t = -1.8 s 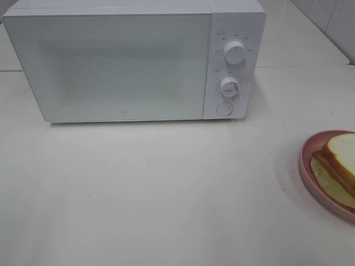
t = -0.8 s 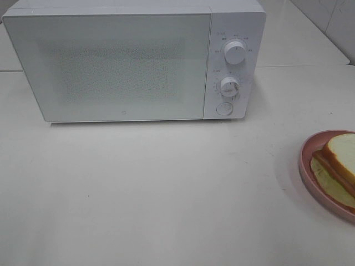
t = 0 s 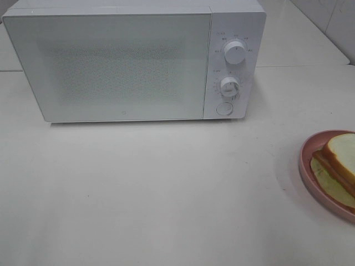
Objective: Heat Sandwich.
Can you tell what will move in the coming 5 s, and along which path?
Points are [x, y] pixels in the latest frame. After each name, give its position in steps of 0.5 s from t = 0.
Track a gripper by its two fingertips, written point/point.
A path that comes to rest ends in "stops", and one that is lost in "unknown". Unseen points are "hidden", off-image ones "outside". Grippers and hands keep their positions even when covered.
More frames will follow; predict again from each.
black robot gripper: outside outside [339, 53]/[343, 53] [326, 66]/[329, 66] [301, 86]/[304, 86] [272, 106]/[275, 106] [255, 116]/[258, 117] [254, 116]/[257, 117] [251, 115]/[253, 118] [245, 115]/[246, 118] [238, 115]/[239, 118]

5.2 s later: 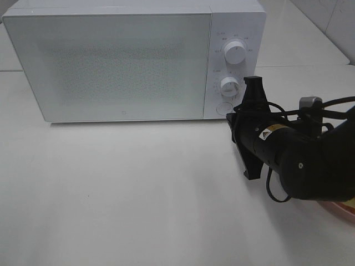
white microwave door: [113, 68] [113, 68] [113, 68] [113, 68] [113, 68] [113, 70] [104, 87] [79, 115] [61, 128] stops
black robot gripper: [235, 115]/[236, 118] [227, 110]/[228, 113] [225, 108]/[225, 111] [223, 107]/[224, 110] [223, 106]/[224, 110] [224, 106]/[224, 110] [223, 106]/[223, 109] [222, 106]/[222, 109] [222, 105]/[222, 109] [223, 105]/[224, 109] [224, 110]/[226, 114]

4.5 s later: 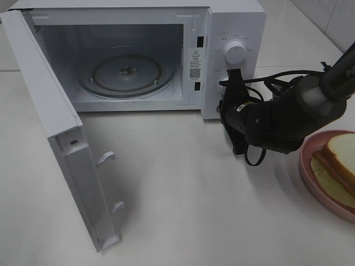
black robot gripper: [223, 105]/[224, 109] [224, 110]/[226, 114] [219, 129]/[221, 131] [232, 157]/[236, 157] [301, 163]/[311, 161] [300, 182]/[325, 172] [295, 196]/[336, 177] [290, 206]/[337, 183] [287, 210]/[333, 190] [305, 203]/[324, 192] [316, 196]/[322, 190]

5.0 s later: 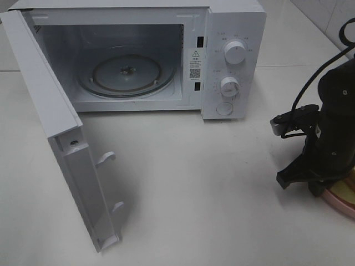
pink plate with sandwich: [353, 172] [353, 172] [354, 168] [354, 158] [354, 146] [354, 135] [346, 125] [313, 124] [282, 123] [257, 122] [232, 122]
black robot gripper: [316, 196]/[322, 190] [316, 196]/[323, 190] [321, 196]/[327, 189] [327, 191]/[333, 185] [332, 186]/[338, 180] [339, 180]/[343, 173] [341, 168]/[343, 161] [322, 165]/[323, 157] [303, 162]/[303, 153] [286, 158]/[287, 149] [269, 154]/[270, 145]

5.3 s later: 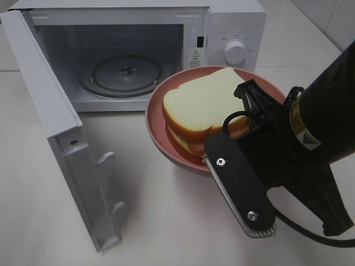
pink plate with sandwich: [217, 121] [215, 122] [209, 123] [199, 126] [175, 115] [152, 103] [137, 94] [129, 87] [120, 79] [113, 69] [117, 68]
black robot gripper: [258, 152]/[261, 143] [260, 147]/[262, 138] [257, 146]/[260, 137] [248, 149]/[251, 141] [218, 135]/[221, 127] [189, 120]/[191, 113] [170, 110]/[171, 103] [158, 102]/[159, 95] [146, 94]/[148, 87] [136, 84]/[137, 78] [133, 83]/[134, 77]

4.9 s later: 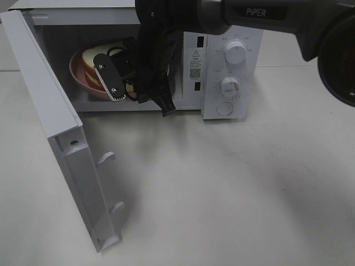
pink plate with sandwich: [116, 70] [120, 64] [125, 62] [134, 59] [134, 66] stops
black robot gripper: [133, 85]/[134, 79] [133, 80]/[134, 74] [134, 78]/[135, 72] [141, 76]/[142, 70] [140, 81]/[141, 75] [139, 86]/[140, 70] [137, 89]/[137, 64] [136, 90]/[136, 62] [139, 92]/[139, 63] [144, 96]/[144, 65] [152, 100]/[154, 68]

